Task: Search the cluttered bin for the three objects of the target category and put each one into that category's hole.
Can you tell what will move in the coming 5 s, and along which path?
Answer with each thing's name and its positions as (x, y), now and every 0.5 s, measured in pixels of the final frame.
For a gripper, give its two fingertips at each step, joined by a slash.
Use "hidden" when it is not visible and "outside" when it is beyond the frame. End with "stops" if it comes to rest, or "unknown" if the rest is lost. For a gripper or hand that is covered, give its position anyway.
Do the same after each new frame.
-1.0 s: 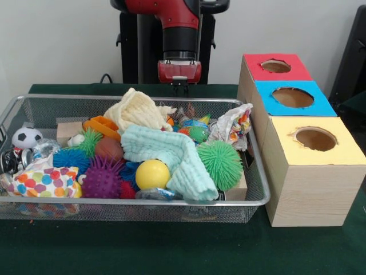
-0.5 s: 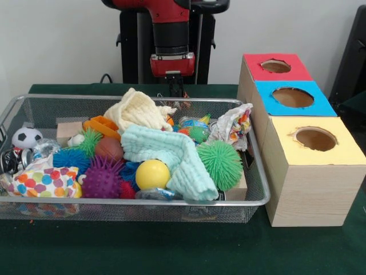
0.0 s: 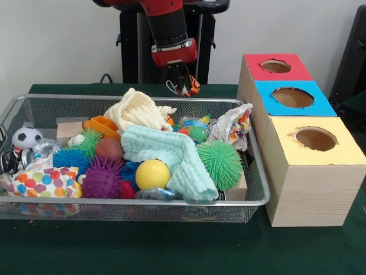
orange striped plush tiger: (188, 87) (205, 70) (213, 58) (216, 52) (229, 49) (244, 46) (256, 44) (262, 44) (266, 45) (272, 48) (281, 49)
gripper: (184, 90)/(184, 90) (201, 75)/(201, 75) (208, 63)/(208, 63) (210, 57)/(210, 57) (222, 54)/(222, 54) (240, 51)/(240, 51) (252, 49)/(252, 49) (258, 48)/(258, 48) (260, 49)/(260, 49) (267, 53)/(267, 53) (275, 55)/(275, 55)

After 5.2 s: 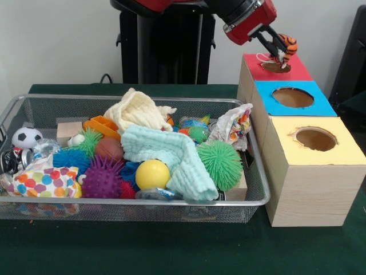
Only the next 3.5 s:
orange striped plush tiger: (284, 49) (288, 50) (284, 53) (293, 55) (290, 59) (286, 60) hidden hidden
gripper: (279, 54)/(279, 54) (285, 54)/(285, 54) (280, 58)/(280, 58) (280, 57)/(276, 60) (286, 53)/(270, 64) (283, 53)/(268, 64) (279, 54)/(263, 65) (264, 55)/(248, 65)

